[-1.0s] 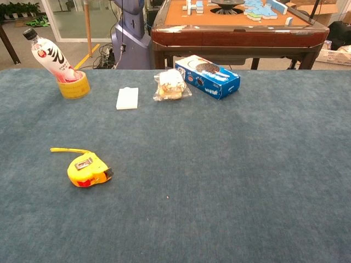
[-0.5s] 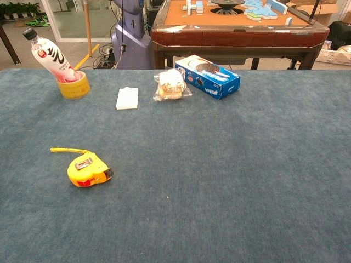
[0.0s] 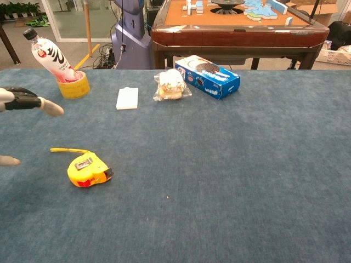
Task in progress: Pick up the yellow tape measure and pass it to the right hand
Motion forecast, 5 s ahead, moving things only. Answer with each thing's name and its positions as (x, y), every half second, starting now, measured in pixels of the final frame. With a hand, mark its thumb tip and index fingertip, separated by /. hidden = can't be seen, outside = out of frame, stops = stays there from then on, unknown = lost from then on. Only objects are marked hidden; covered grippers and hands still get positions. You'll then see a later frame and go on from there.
yellow tape measure: (89, 170) (89, 170) (89, 170) (89, 170) (89, 169) (92, 156) (102, 121) (115, 92) (125, 84) (132, 84) (135, 81)
left robot hand: (19, 162)/(63, 113) (62, 178)/(109, 135) (67, 184)/(109, 148) (69, 186)/(107, 155) (72, 187)/(105, 159) (80, 173)/(105, 145) (92, 140)/(112, 107) (108, 112)/(122, 75) (119, 105)/(130, 66) (128, 105)/(137, 66) (131, 101)/(139, 62)
right robot hand: outside outside outside outside outside outside outside (257, 76)/(246, 52) (210, 83)/(203, 60) (179, 77)/(173, 55) (157, 82)/(154, 59)

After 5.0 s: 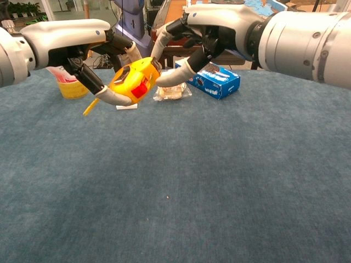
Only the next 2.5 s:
yellow tape measure: (135, 81) (135, 80) (131, 82) (131, 82) (131, 84) (131, 86)
right robot hand: (157, 82)/(154, 59) (156, 85)/(154, 60) (161, 87)/(161, 66) (160, 84)/(163, 67) (159, 76)/(166, 67) (161, 72)/(169, 67)

